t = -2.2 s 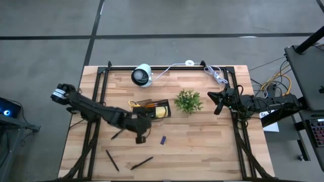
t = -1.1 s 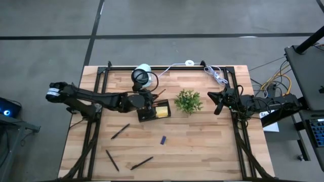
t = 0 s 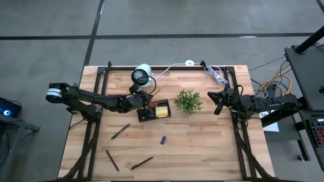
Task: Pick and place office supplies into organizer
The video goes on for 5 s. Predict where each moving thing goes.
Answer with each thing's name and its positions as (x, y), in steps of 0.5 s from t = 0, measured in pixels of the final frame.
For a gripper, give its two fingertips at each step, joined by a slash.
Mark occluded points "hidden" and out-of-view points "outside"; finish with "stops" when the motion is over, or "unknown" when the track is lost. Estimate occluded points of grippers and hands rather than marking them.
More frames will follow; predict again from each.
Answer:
robot's left gripper: (153, 95)/(153, 95) (152, 96)/(153, 96) (152, 96)/(153, 97) (153, 97)/(153, 97) (152, 95)/(154, 99) (156, 92)/(158, 96) (160, 101)/(161, 106) (152, 118)/(153, 122) (135, 130)/(137, 133) (126, 130)/(128, 133) (118, 132)/(121, 135)

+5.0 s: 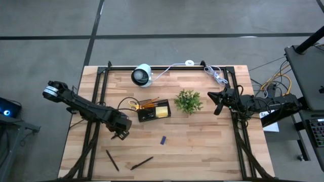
black pen: (120, 131) (120, 131) (120, 131) (120, 131) (120, 131) (120, 131) (121, 132) (128, 134) (136, 132) (144, 131) (149, 127)
robot's left gripper: (118, 132)/(121, 135) (120, 132)/(123, 134) (121, 131)/(124, 134) (122, 131)/(124, 134) (122, 131)/(123, 133) (122, 132)/(123, 133) (124, 133)/(124, 133) (130, 135)/(130, 135) (137, 137)/(137, 137) (145, 132)/(145, 133) (152, 125)/(152, 125)

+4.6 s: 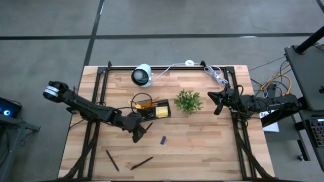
black pen: (146, 130) (150, 126) (154, 125) (157, 120) (159, 114) (156, 109) (152, 104) (150, 100) (148, 100) stops
robot's left gripper: (146, 131)/(147, 131) (152, 124)/(152, 125) (153, 125)/(153, 125) (157, 119)/(157, 119) (158, 113)/(158, 113) (160, 105)/(160, 106) (155, 103)/(155, 103) (148, 97)/(148, 97) stops

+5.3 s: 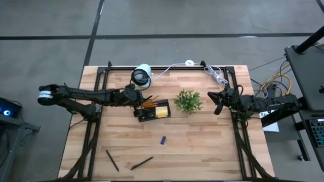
robot's left gripper: (146, 99)/(146, 99) (145, 100)/(145, 101) (145, 99)/(146, 102) (149, 95)/(150, 99) (153, 90)/(155, 94) (156, 111)/(156, 116) (150, 135)/(152, 137) (138, 150)/(142, 152) (118, 155)/(123, 155) (117, 159)/(122, 159) (110, 157)/(115, 157)

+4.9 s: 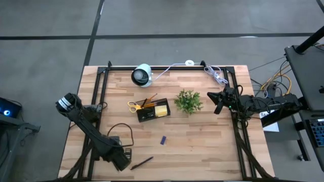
robot's left gripper: (112, 160)/(118, 160) (111, 151)/(116, 151) (118, 149)/(120, 153) (111, 160)/(110, 165) (113, 159)/(110, 164) (114, 161)/(110, 166) (115, 164)/(111, 168) (115, 162)/(111, 166) (114, 163)/(112, 165) (111, 163)/(111, 164) (114, 159)/(113, 159)

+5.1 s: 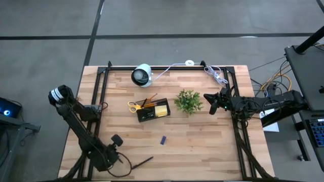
black pen: (115, 154) (127, 140) (138, 132) (145, 120) (147, 111) (148, 104) (148, 97) (147, 97) (147, 98) (146, 101) (146, 103)
robot's left gripper: (116, 158)/(115, 158) (129, 142)/(129, 142) (141, 132)/(141, 133) (147, 117)/(148, 117) (151, 99)/(151, 99) (150, 90)/(150, 90) (149, 94)/(149, 94) (148, 95)/(148, 95) (147, 97)/(147, 97) stops

